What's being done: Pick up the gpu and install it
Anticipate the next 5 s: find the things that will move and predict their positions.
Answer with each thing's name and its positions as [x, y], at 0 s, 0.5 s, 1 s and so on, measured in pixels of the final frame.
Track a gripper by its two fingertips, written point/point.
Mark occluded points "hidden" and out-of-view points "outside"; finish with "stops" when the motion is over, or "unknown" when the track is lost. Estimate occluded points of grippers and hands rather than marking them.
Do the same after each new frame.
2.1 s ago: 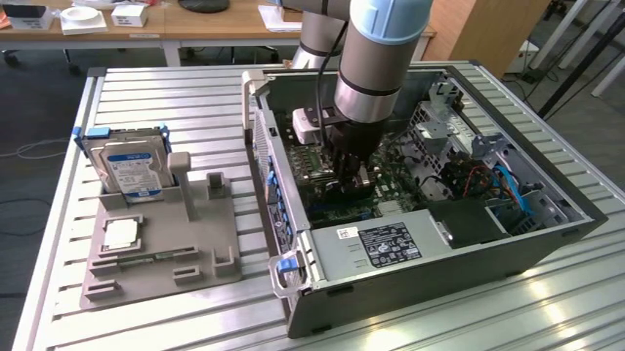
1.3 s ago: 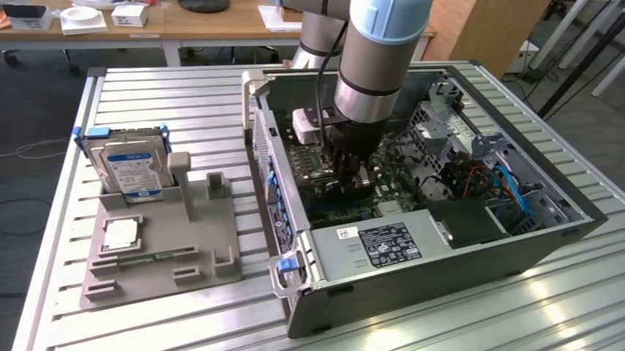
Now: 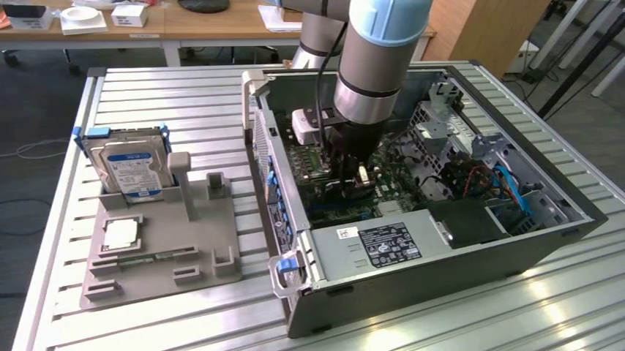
gripper: [335, 188]/[339, 197] [334, 183]/[341, 200] [335, 180]/[342, 197] [336, 176]/[344, 193] [337, 173]/[344, 190] [337, 171]/[345, 188] [337, 171]/[345, 188] [337, 171]/[345, 188] [338, 171]/[345, 188] [339, 176]/[343, 184] [341, 179]/[341, 180]

